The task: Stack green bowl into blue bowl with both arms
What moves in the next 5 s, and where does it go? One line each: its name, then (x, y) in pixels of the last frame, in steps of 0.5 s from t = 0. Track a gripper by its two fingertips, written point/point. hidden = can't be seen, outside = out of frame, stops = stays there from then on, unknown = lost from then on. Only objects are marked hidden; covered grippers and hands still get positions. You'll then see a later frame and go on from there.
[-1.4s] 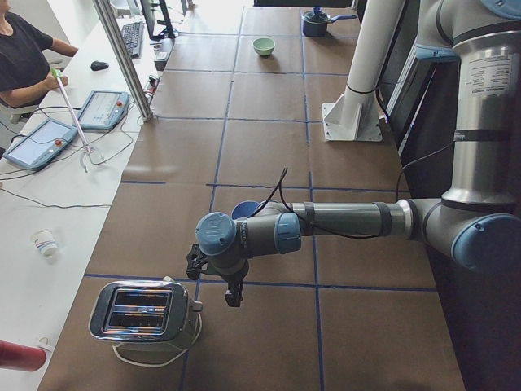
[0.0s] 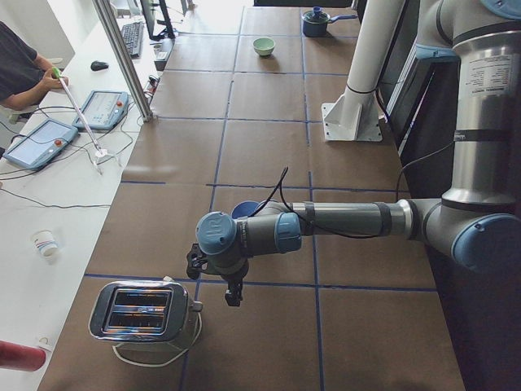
blue bowl: (247, 214) hidden hidden hidden hidden hidden hidden (248, 195) (251, 158) (255, 116) (257, 111)
robot's left gripper: (240, 298)/(244, 267) (239, 297)/(244, 266) (236, 290)/(240, 259) (238, 252)/(238, 226) (244, 245)/(243, 221) (252, 245)/(250, 223) (254, 240)/(253, 226) (255, 213)/(254, 212) (250, 158)/(250, 157) (260, 122)/(260, 121) (260, 122)/(260, 122)

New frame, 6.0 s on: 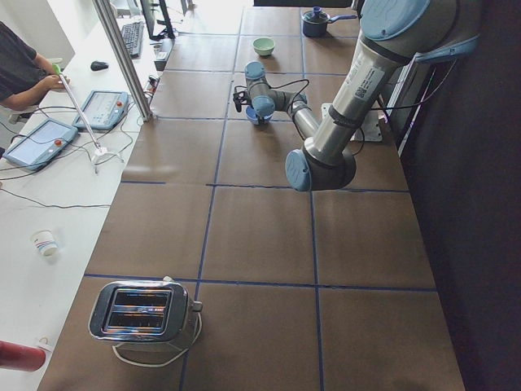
green bowl: (264, 46) (264, 46) (264, 46) (264, 46) (264, 46) (263, 45) (259, 44) (245, 40) (244, 56) (249, 76) (255, 97)
robot's left gripper: (261, 125)/(259, 117) (253, 124)/(248, 108) (253, 124)/(250, 108) (252, 136)/(251, 119) (252, 139)/(251, 122) (251, 139)/(251, 122) (252, 143)/(251, 126) (248, 147)/(248, 130) (233, 167)/(234, 149) (217, 208)/(223, 188) (212, 226)/(220, 205)
robot's right gripper: (255, 2)/outside (254, 3)/outside (255, 18)/(256, 13) (261, 36)/(262, 31) (264, 43)/(265, 37) (265, 45)/(266, 41) (262, 40)/(262, 39) (248, 37)/(248, 37) (243, 57)/(243, 57) (250, 81)/(251, 81) (258, 94)/(258, 94)

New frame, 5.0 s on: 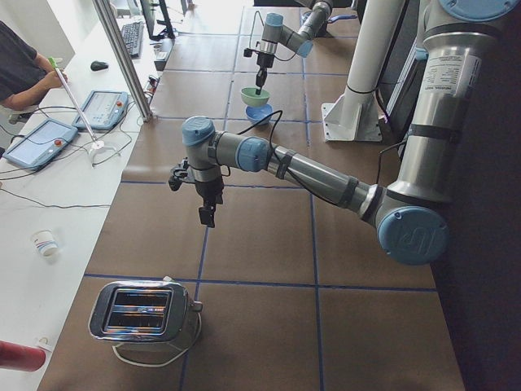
green bowl: (255, 97) (257, 100) (258, 104) (259, 107) (259, 110) stops
robot's left gripper: (212, 226)/(220, 205) (211, 231)/(220, 209) (211, 232)/(220, 210) (213, 236)/(222, 213) (213, 237)/(222, 214) (213, 244)/(224, 222) (215, 269)/(226, 242) (223, 291)/(232, 261) (230, 296)/(238, 266) stops
robot's right gripper: (258, 94)/(258, 94) (259, 99)/(259, 99) (261, 100)/(261, 99) (256, 96)/(260, 94) (248, 85)/(252, 82) (242, 61)/(244, 57) (244, 35)/(243, 29) (250, 14)/(247, 7) (251, 9)/(250, 4) (257, 9)/(257, 3) (261, 7)/(261, 2)

